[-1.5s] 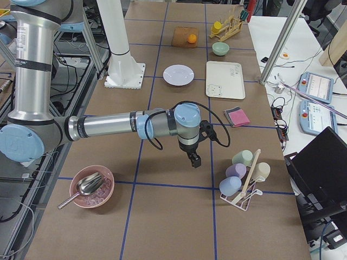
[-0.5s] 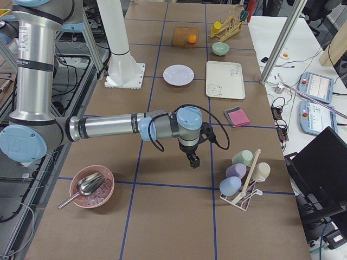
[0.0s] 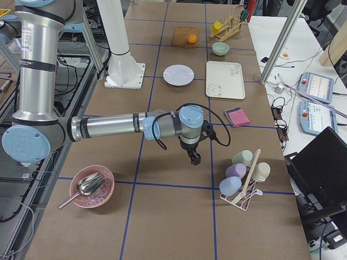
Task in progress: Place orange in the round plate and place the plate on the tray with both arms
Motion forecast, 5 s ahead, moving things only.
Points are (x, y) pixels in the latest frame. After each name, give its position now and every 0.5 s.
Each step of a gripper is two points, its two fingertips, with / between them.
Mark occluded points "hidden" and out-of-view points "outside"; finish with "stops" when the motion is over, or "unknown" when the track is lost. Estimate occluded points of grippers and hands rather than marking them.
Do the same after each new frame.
robot's left gripper: outside outside (202, 6)/(197, 10) (198, 22)/(194, 27) (194, 31)/(190, 36) (195, 34)/(191, 39) (196, 35)/(191, 41) (195, 35)/(191, 41) (195, 36)/(191, 42) (193, 38)/(190, 43) (196, 38)/(193, 42)
robot's right gripper: (184, 147)/(193, 162) (185, 140)/(194, 154) (186, 137)/(194, 151) stops

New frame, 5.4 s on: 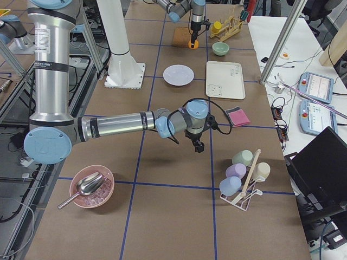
orange: (194, 44) (186, 53) (181, 61) (181, 66) (180, 71) (179, 73) (178, 74) (178, 75) (177, 75) (177, 75) hidden
robot's left gripper: (194, 46)/(192, 49) (184, 57)/(182, 61) (184, 60)/(182, 65) (183, 66)/(181, 72) (181, 70)/(178, 76) (180, 71)/(177, 77) (180, 72)/(177, 78) (179, 73)/(176, 79) (180, 70)/(177, 78) (184, 52)/(180, 58) (192, 41)/(188, 47)
robot's right gripper: (187, 137)/(196, 150) (187, 136)/(196, 150) (187, 136)/(196, 149) (187, 136)/(196, 149) (188, 135)/(197, 149) (188, 135)/(197, 149) (190, 132)/(199, 145) (190, 132)/(199, 145) (190, 131)/(200, 144) (193, 112)/(200, 125) (187, 86)/(191, 98)

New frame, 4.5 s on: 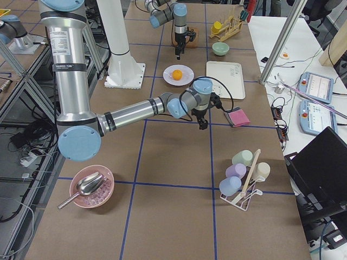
robot's left gripper: (185, 51)/(181, 56) (192, 41)/(189, 46) (200, 31)/(196, 36) (203, 26)/(199, 31) stops
robot's right gripper: (193, 110)/(200, 123) (186, 85)/(190, 96) (179, 75)/(180, 87) (181, 72)/(180, 85) (180, 70)/(178, 83) (182, 70)/(178, 82) (182, 71)/(178, 82) (182, 74)/(177, 86) (180, 76)/(176, 88) (179, 77)/(176, 85) (176, 78)/(174, 86)

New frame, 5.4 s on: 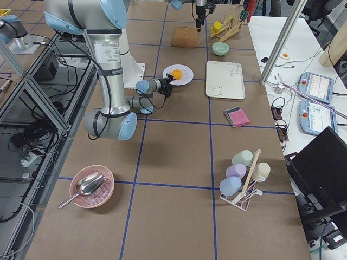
orange: (177, 74) (178, 74) (179, 73) (186, 69) (193, 65) (205, 67) (220, 73) (224, 76) stops
round white plate: (178, 75) (178, 74) (179, 73) (186, 69) (193, 65) (204, 67) (218, 73) (222, 75) stops
robot's right gripper: (176, 79)/(173, 86) (175, 81)/(174, 83) (175, 80)/(175, 82) (177, 76)/(177, 77) (183, 71)/(183, 71) (202, 71)/(202, 72) (215, 77)/(215, 77) (215, 78)/(215, 78) (215, 78)/(214, 79) (214, 73)/(209, 81) (204, 69)/(198, 80)

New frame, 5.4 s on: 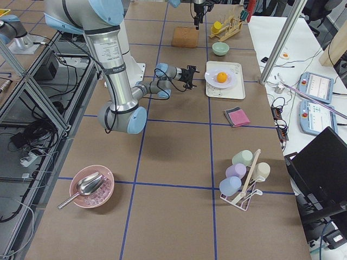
robot's left gripper: (202, 24)/(198, 30) (204, 23)/(199, 29) (205, 19)/(200, 25) (205, 12)/(199, 17) (204, 7)/(198, 11) (204, 7)/(198, 11) (204, 4)/(199, 8) stops
robot's right gripper: (199, 73)/(197, 85) (210, 86)/(211, 99) (217, 113)/(224, 125) (205, 138)/(213, 152) (198, 149)/(207, 164) (204, 155)/(214, 170) (199, 154)/(209, 170) (197, 153)/(206, 170) (196, 152)/(205, 169) (194, 153)/(202, 169) (193, 153)/(201, 170)

